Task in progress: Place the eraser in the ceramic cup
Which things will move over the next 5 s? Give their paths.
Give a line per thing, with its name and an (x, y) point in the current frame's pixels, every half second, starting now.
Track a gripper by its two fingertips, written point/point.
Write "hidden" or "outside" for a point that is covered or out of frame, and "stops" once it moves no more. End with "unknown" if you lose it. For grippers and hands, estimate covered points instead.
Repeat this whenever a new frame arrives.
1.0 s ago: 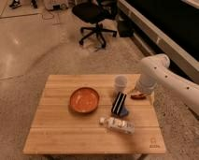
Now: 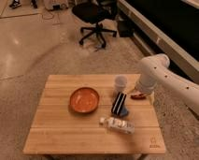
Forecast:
black eraser with white stripes: (119, 104) (119, 104) (119, 104) (119, 104) (119, 104) (119, 104) (120, 104) (122, 105) (127, 105) (132, 96) (135, 85)
robot's right gripper: (147, 102)/(126, 93) (147, 102)/(126, 93) (147, 102)/(126, 93) (139, 106)/(120, 97) (134, 109)/(115, 100) (129, 106)/(111, 98) (127, 104)/(109, 97) (124, 102)/(116, 99) (129, 99)/(126, 98) (134, 91)/(131, 90) (135, 77)/(132, 76)

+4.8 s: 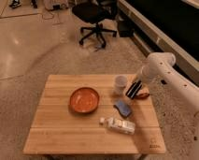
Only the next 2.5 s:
black eraser with white stripes: (134, 89) (136, 79) (135, 75) (128, 72) (125, 74) (123, 76)
robot's right gripper: (134, 82)/(132, 80) (136, 73)/(133, 71) (135, 68)/(132, 67) (128, 66)/(125, 64) (131, 68)/(118, 62) (131, 73)/(114, 65)

